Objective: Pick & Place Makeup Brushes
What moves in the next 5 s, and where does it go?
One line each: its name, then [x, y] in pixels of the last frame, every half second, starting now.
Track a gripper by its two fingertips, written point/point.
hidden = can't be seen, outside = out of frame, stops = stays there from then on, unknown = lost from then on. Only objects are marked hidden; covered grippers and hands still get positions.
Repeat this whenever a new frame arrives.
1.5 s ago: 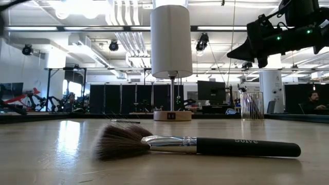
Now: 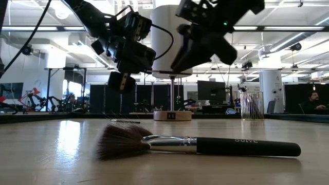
thin black makeup brush: [168, 72] [184, 69] [200, 66] [220, 66] [246, 70] [250, 85] [249, 96] [250, 98] [252, 101] stops
robot's left gripper: [149, 72]/[149, 72] [150, 70]/[150, 70] [152, 64]/[153, 60] [150, 47]/[150, 45] [138, 53]/[138, 52] [138, 55]/[138, 53] [137, 56]/[137, 55] [137, 59]/[137, 57] [132, 88]/[132, 88] [114, 107]/[114, 106] [114, 118]/[114, 119]
robot's right gripper: [175, 72]/[172, 69] [169, 82]/[167, 80] [179, 82]/[179, 82] [210, 65]/[210, 65] [238, 69]/[238, 69] [242, 81]/[242, 81] [237, 85]/[238, 85] [238, 87]/[240, 87] [242, 75]/[243, 75] [235, 62]/[235, 62] [230, 63]/[231, 63]

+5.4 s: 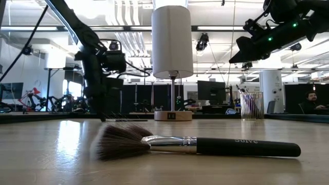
thin black makeup brush: [125, 120] [125, 120] [125, 120] [120, 120] [130, 109] [144, 95] [159, 81] [163, 77] [167, 79] [196, 69] [241, 64]
robot's left gripper: [100, 121]/[99, 121] [99, 120]/[99, 121] [105, 120]/[105, 120] [101, 123]/[101, 123] [107, 90]/[107, 90] [132, 81]/[132, 81] [140, 76]/[140, 76] [141, 74]/[141, 74] [141, 74]/[141, 73] [144, 63]/[144, 61] [141, 56]/[141, 56]
robot's right gripper: [230, 62]/[230, 62] [229, 62]/[230, 62] [229, 62]/[230, 62] [229, 61]/[230, 61] [216, 54]/[216, 54] [181, 59]/[181, 59] [163, 74]/[163, 72] [159, 80]/[158, 77] [160, 82]/[160, 81] [186, 76]/[186, 76] [234, 59]/[234, 59]

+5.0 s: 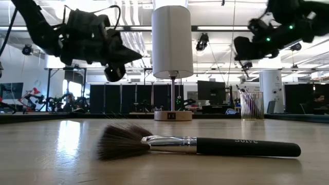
thin black makeup brush: [241, 64] [252, 80] [250, 93] [250, 100] stops
large fluffy makeup brush: [197, 145] [197, 145] [197, 145] [197, 145] [197, 145] [197, 145] [197, 145] [197, 145] [211, 145] [212, 114] [195, 75]
robot's left gripper: [141, 56]/[141, 56] [139, 62]/[139, 62] [140, 64]/[140, 64] [126, 67]/[126, 67] [116, 70]/[116, 70] [116, 69]/[116, 69] [118, 66]/[118, 66] [124, 61]/[124, 61] [127, 61]/[127, 61] [130, 56]/[130, 56] [130, 58]/[130, 58]
robot's right gripper: [234, 59]/[234, 59] [247, 73]/[248, 73] [244, 80]/[245, 80] [244, 84]/[247, 84] [224, 60]/[224, 60] [205, 55]/[206, 56] [170, 84]/[177, 95] [108, 125]/[140, 127] [122, 147]/[142, 142] [159, 113]/[160, 113] [163, 64]/[163, 64]

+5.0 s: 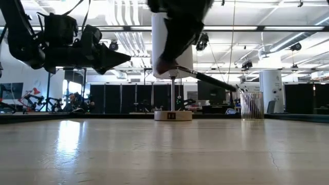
large fluffy makeup brush: [195, 75] [225, 70] [241, 73] [248, 82] [251, 89] [251, 98] stops
robot's left gripper: [130, 58]/[130, 58] [130, 61]/[130, 61] [130, 61]/[130, 61] [130, 61]/[130, 61] [130, 62]/[130, 62] [130, 62]/[130, 62] [124, 54]/[124, 54] [113, 62]/[113, 62] [105, 59]/[105, 59] [100, 58]/[100, 58] [95, 54]/[95, 54]
robot's right gripper: [163, 64]/[163, 64] [207, 62]/[207, 62] [243, 58]/[243, 58] [246, 69]/[246, 69] [247, 77]/[247, 77] [246, 81]/[249, 81] [245, 73]/[249, 73] [228, 59]/[228, 59] [236, 50]/[236, 50] [253, 48]/[253, 48] [253, 53]/[253, 53]

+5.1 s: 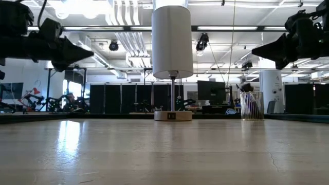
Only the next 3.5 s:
robot's left gripper: [93, 58]/[93, 58] [88, 62]/[88, 62] stops

